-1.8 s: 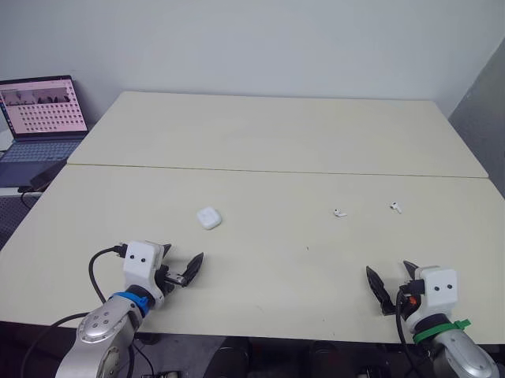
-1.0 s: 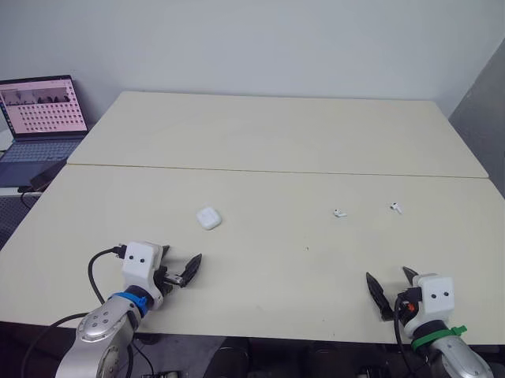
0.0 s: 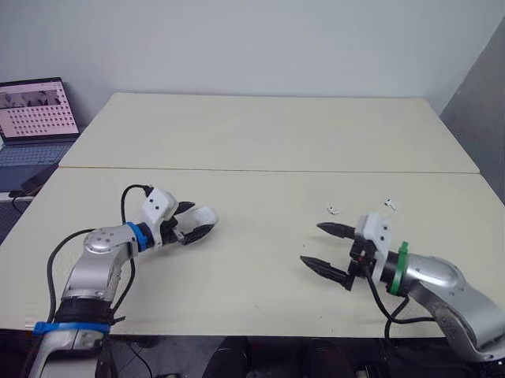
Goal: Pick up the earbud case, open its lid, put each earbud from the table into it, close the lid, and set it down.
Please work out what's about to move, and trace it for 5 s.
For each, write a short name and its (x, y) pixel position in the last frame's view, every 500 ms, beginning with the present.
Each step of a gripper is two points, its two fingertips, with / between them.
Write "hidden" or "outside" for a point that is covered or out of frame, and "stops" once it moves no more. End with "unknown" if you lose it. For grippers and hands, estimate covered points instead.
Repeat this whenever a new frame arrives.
white earbud case: (205, 217) (206, 218) (236, 183) (263, 179) (269, 182) (272, 182) (275, 188) (277, 196) (278, 202) stops
left gripper: (196, 204)/(215, 224) (200, 210)/(215, 226) (231, 171)/(243, 195) (261, 164)/(263, 194) (269, 166)/(269, 197) (272, 166)/(273, 198) (275, 175)/(276, 201) (278, 187)/(278, 205) (281, 196)/(279, 208) stops
right gripper: (300, 257)/(316, 225) (299, 251)/(315, 221) (290, 222)/(308, 197) (264, 198)/(284, 180) (257, 196)/(276, 181) (260, 192)/(276, 183) (264, 196)/(277, 187) (269, 202)/(277, 193) (273, 207)/(278, 197) (272, 207)/(277, 197) (274, 206)/(282, 193)

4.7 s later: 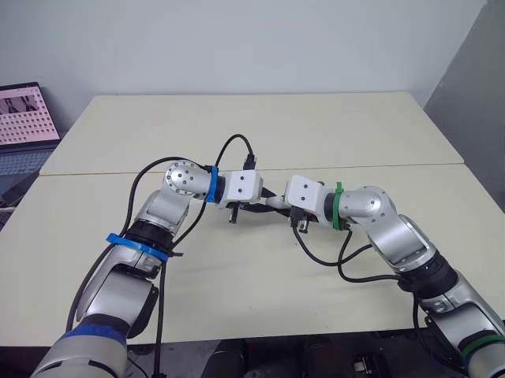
white earbud case: (278, 202) (277, 201) (277, 199) (276, 198) (274, 193) (272, 181) (269, 170) (267, 174) (265, 175) (262, 167) (259, 162)
white earbud: hidden hidden hidden (324, 207) hidden hidden hidden (326, 207) (361, 227) (405, 254) (413, 260)
left gripper: (279, 197)/(279, 209) (276, 195)/(278, 208) (273, 194)/(277, 207) (270, 192)/(277, 206) (268, 188)/(275, 202) (266, 180)/(274, 192) (264, 172)/(273, 181) (262, 176)/(272, 185) (259, 178)/(270, 186) (256, 172)/(268, 178) (254, 166)/(266, 172)
right gripper: (272, 207)/(277, 198) (275, 206)/(285, 190) (279, 204)/(294, 183) (282, 203)/(302, 176) (279, 195)/(301, 172) (292, 197)/(313, 176) (312, 205)/(329, 186) (317, 209)/(323, 200) (354, 230)/(357, 223) (399, 259)/(401, 250) (408, 267)/(410, 254)

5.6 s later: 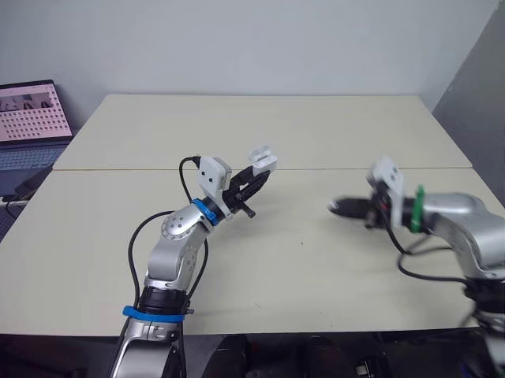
white earbud case: (263, 161) (267, 155) (270, 152) stops
white earbud: (334, 206) (277, 149) (270, 143) hidden hidden hidden (270, 147) (271, 147) (271, 146) (272, 146) (281, 141)
left gripper: (258, 165)/(271, 170) (263, 160)/(276, 165) (266, 157)/(280, 162) stops
right gripper: (329, 209)/(332, 203) (271, 149)/(277, 145) (264, 141)/(268, 140) (262, 141)/(266, 140) (260, 143)/(264, 141) (261, 141)/(265, 140) (265, 142)/(272, 139) (258, 150)/(274, 141) (261, 150)/(271, 143) (263, 149)/(272, 142) (273, 144)/(282, 138)

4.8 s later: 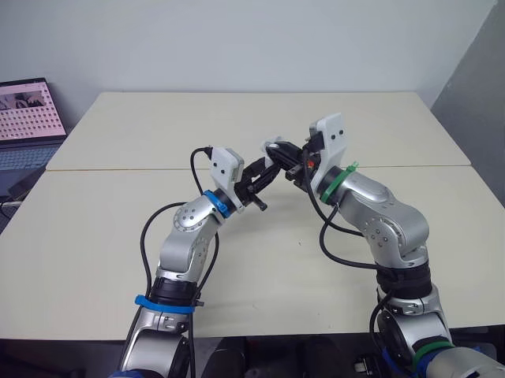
white earbud case: (273, 152) (273, 153) (273, 154) (271, 157) (268, 160) (267, 161) (267, 165) stops
white earbud: (273, 146) (292, 135) (312, 124) (338, 168) (365, 226) (378, 251) (378, 251) (378, 251) (377, 251) (412, 262) (439, 269)
left gripper: (268, 157)/(282, 162) (268, 157)/(281, 163) (267, 158)/(280, 164) (265, 161)/(278, 167) (262, 164)/(275, 170) (261, 165)/(274, 172) (262, 169)/(274, 175) stops
right gripper: (265, 148)/(274, 142) (285, 138)/(294, 131) (305, 128)/(313, 121) (331, 175)/(340, 163) (360, 236)/(368, 219) (372, 247)/(380, 230) (368, 255)/(375, 238) (366, 258)/(372, 241) (368, 257)/(372, 246) (405, 267)/(405, 258) (433, 276)/(432, 265)

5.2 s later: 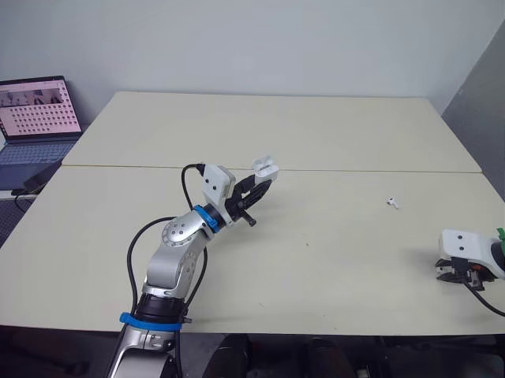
white earbud case: (265, 169) (267, 170) (267, 170) (267, 170) (269, 169) (271, 169) (274, 156) (277, 148) (275, 147) stops
white earbud: (442, 270) (444, 271) (443, 272) (441, 272) (400, 249) (358, 226) hidden hidden hidden hidden hidden
left gripper: (260, 173)/(272, 180) (261, 174)/(274, 180) (261, 174)/(274, 180) (261, 174)/(274, 180) (264, 174)/(276, 180) (266, 173)/(279, 180) (269, 161)/(282, 166) (271, 154)/(286, 158) stops
right gripper: (436, 278)/(435, 265) (442, 278)/(441, 265) (438, 280)/(438, 266) (435, 280)/(435, 267) (395, 254)/(396, 244) (354, 229)/(357, 221) (306, 163)/(309, 160) (286, 135)/(288, 134) (271, 133)/(274, 132) (265, 131)/(268, 130) (269, 132)/(272, 131)

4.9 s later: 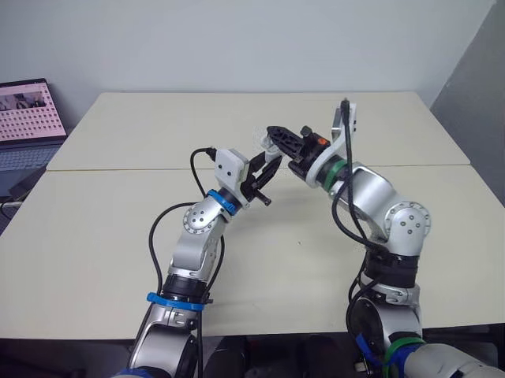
white earbud case: (272, 146) (273, 149) (273, 152) (275, 153) (276, 153) (275, 153) (276, 153) (265, 159) stops
white earbud: hidden (280, 149) (275, 151) (271, 146) (272, 148) (272, 150) (273, 154) (263, 162) stops
left gripper: (268, 150)/(282, 155) (268, 154)/(282, 159) (268, 157)/(282, 162) (270, 157)/(284, 162) (270, 157)/(285, 162) (270, 157)/(284, 162) (270, 157)/(285, 162) (261, 164)/(273, 169) stops
right gripper: (267, 128)/(270, 128) (279, 147)/(282, 145) (274, 149)/(277, 146) (268, 140)/(271, 138) (268, 141)/(271, 140) (267, 142)/(270, 140) (271, 138)/(275, 136) (336, 146)/(339, 144) (368, 194)/(385, 183) (371, 198)/(388, 189) (376, 198)/(381, 194)

